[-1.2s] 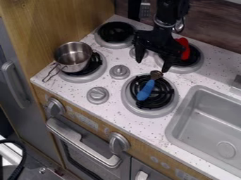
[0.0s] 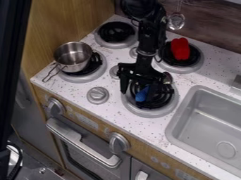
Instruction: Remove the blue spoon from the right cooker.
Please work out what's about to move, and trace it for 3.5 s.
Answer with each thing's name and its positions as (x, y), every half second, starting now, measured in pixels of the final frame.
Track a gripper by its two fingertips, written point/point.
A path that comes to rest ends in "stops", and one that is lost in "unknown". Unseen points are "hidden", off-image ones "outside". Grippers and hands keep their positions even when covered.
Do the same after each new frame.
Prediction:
blue-handled spoon: (153, 88) (153, 88) (154, 87) (152, 65) (143, 42) (129, 41) (128, 46) (124, 51)
black robot gripper: (124, 93)/(148, 102) (125, 100)/(144, 107) (129, 103)/(142, 107) (132, 82)/(144, 86) (128, 60)/(140, 62) (119, 57)/(129, 57) (118, 56)/(132, 58) (115, 48)/(137, 53)

